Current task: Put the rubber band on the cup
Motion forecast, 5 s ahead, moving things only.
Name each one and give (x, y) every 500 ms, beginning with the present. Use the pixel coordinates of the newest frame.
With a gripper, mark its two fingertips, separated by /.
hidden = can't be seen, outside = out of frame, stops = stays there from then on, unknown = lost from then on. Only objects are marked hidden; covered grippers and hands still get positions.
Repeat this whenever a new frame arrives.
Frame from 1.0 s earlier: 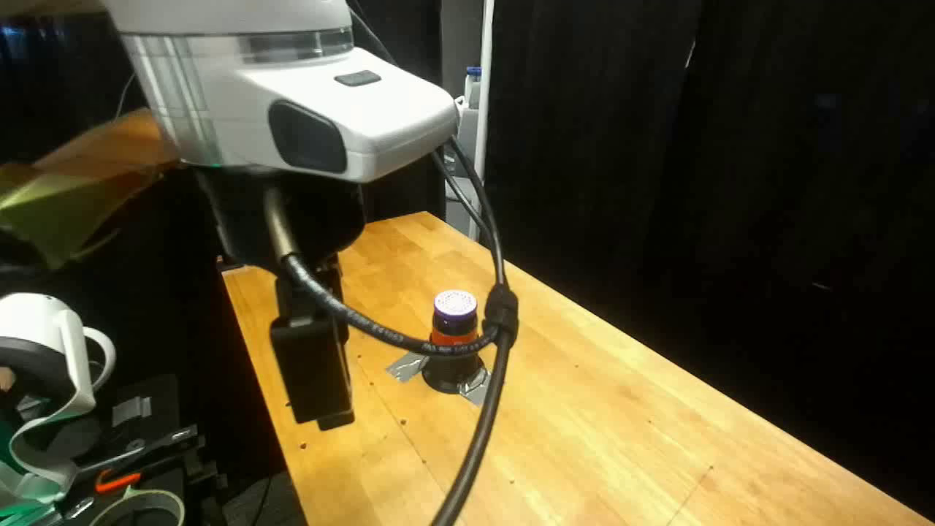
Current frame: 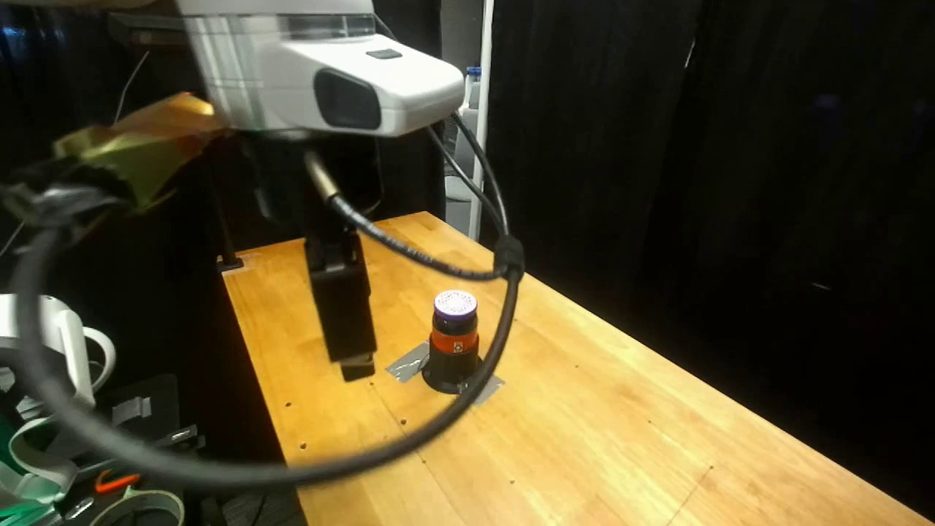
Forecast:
thin rubber band: (343, 335) (418, 259) (471, 271) (483, 298) (475, 313) (465, 314) (456, 317) (450, 321) stops
gripper: (357, 381)/(345, 308) (431, 280)/(407, 247) (486, 294)/(459, 265) (496, 322)/(470, 292) (486, 336)/(462, 304) (471, 338)/(450, 305) (461, 341)/(440, 306) (454, 347)/(434, 310) (452, 349)/(433, 312) (439, 358)/(421, 319) (438, 362)/(427, 335)

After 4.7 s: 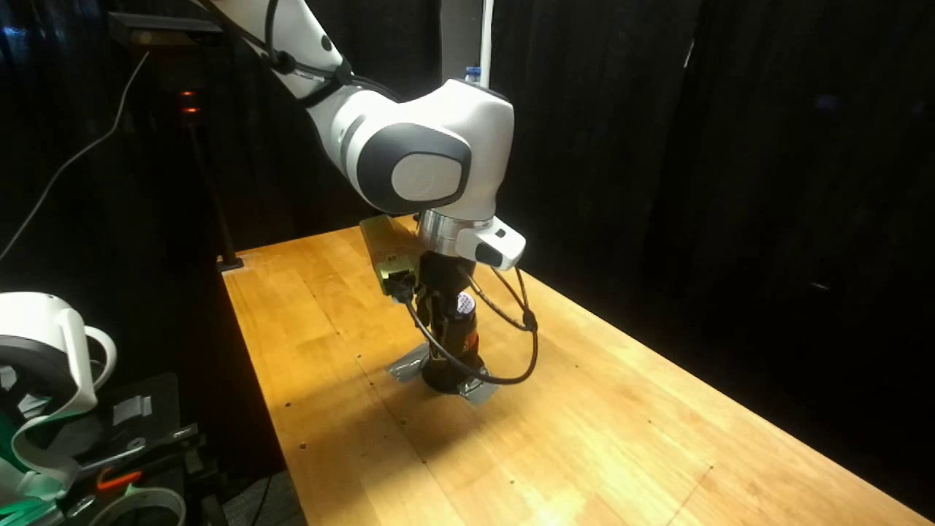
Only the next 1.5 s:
gripper: (437, 366)/(420, 328) (437, 360)/(430, 344) (444, 341)/(442, 337) (427, 315)/(425, 311)

